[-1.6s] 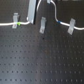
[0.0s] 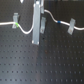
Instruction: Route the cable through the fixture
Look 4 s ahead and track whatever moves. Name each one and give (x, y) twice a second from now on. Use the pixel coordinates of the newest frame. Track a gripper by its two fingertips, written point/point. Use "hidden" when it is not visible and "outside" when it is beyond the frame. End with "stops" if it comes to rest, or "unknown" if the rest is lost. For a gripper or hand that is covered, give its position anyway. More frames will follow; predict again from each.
robot gripper: (43, 13)/(43, 12) (41, 14)/(42, 12) (40, 14)/(41, 13) (39, 15)/(40, 14) (39, 16)/(40, 15) (39, 16)/(40, 16) (38, 16)/(39, 16) (37, 16)/(38, 16) (37, 17)/(38, 16)

